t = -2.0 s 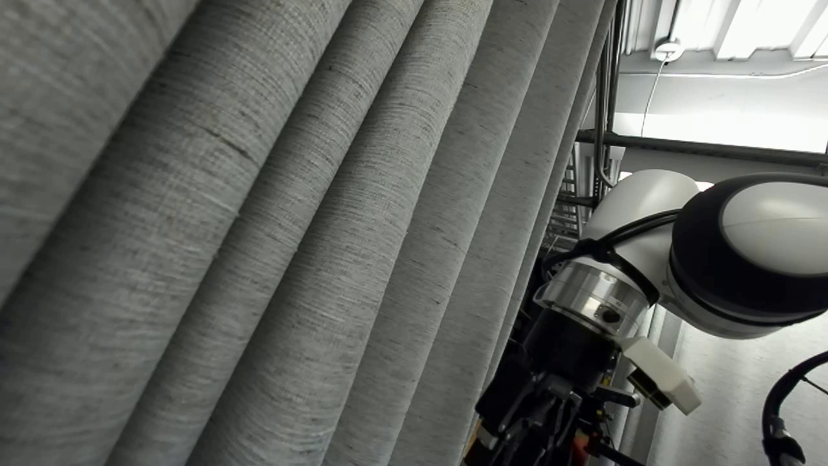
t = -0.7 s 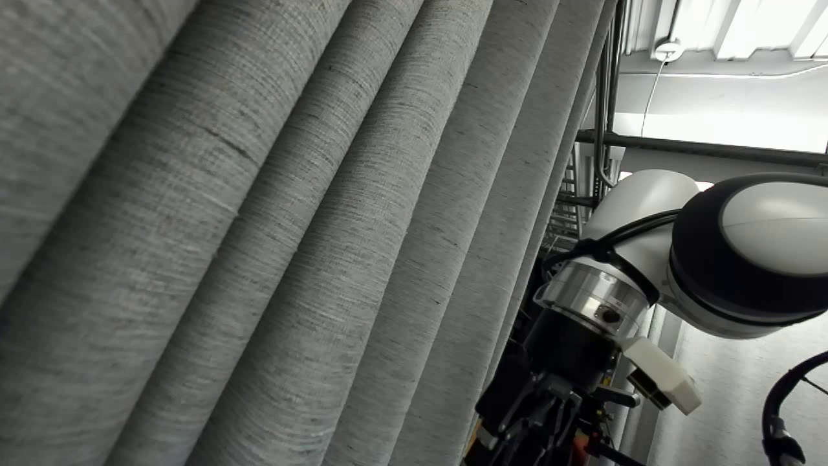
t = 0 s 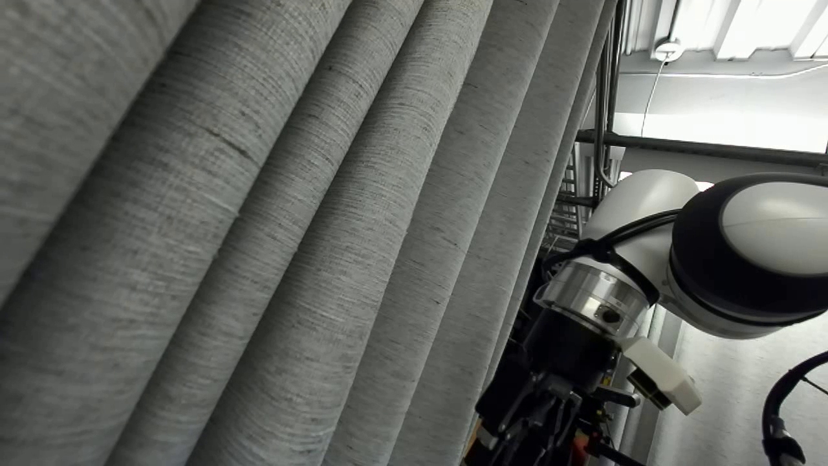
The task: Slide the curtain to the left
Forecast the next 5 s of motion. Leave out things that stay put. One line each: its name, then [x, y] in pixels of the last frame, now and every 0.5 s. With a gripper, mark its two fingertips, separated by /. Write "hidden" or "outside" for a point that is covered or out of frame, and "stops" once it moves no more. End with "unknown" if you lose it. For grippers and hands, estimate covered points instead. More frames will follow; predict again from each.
black robot gripper: [474, 462]/[523, 465] [474, 462]/[523, 465] [472, 458]/[523, 465] [471, 452]/[523, 465] [486, 405]/[537, 434] [505, 376]/[555, 400] [507, 366]/[555, 389] [508, 353]/[553, 374] [509, 340]/[549, 361] [504, 330]/[542, 352] [500, 319]/[534, 343]

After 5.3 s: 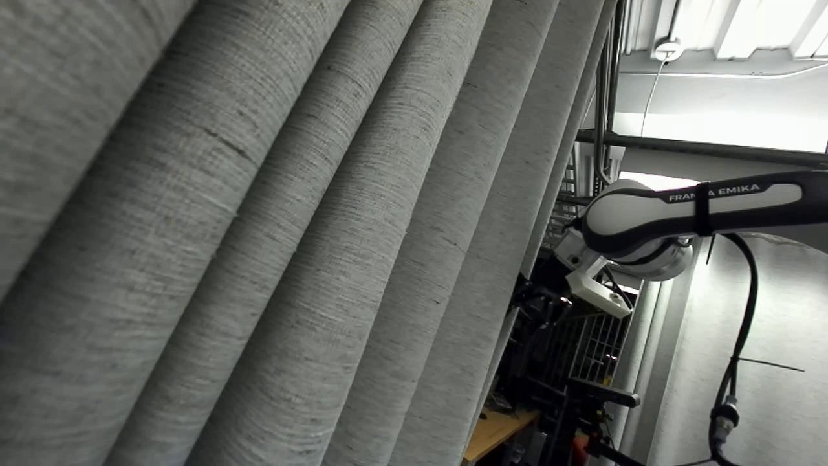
gray fabric curtain: [274, 221] [272, 221] [270, 221] [268, 221] [267, 221] [264, 221] [259, 220] [249, 218] stops
black robot gripper: [498, 313]/[530, 338] [489, 291]/[516, 312] [487, 284]/[513, 306] [484, 279]/[508, 301] [480, 268]/[503, 290] [474, 262]/[496, 284] [460, 246]/[482, 268] [438, 212]/[459, 235] [426, 181]/[446, 206] [427, 162]/[447, 188] [429, 160]/[448, 186]

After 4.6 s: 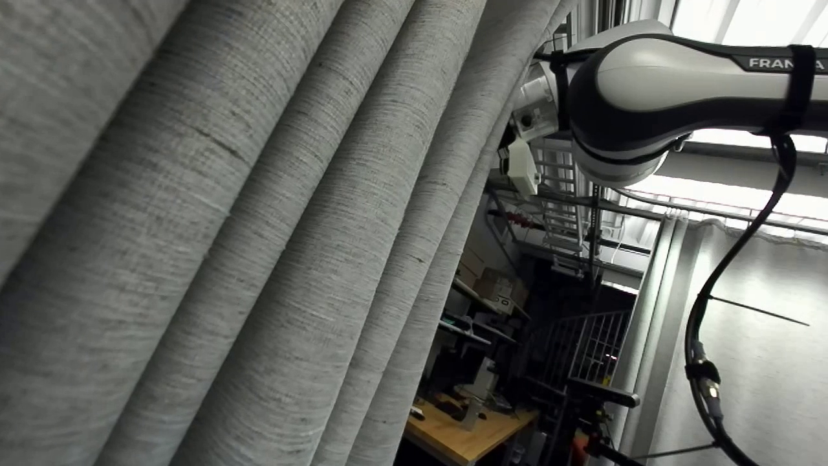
black robot gripper: [428, 159]/[448, 185] [429, 160]/[448, 186] [431, 162]/[449, 188] [428, 170]/[446, 196] [422, 179]/[440, 203] [418, 176]/[436, 201] [412, 167]/[428, 192] [404, 152]/[415, 178] [399, 148]/[408, 174] stops

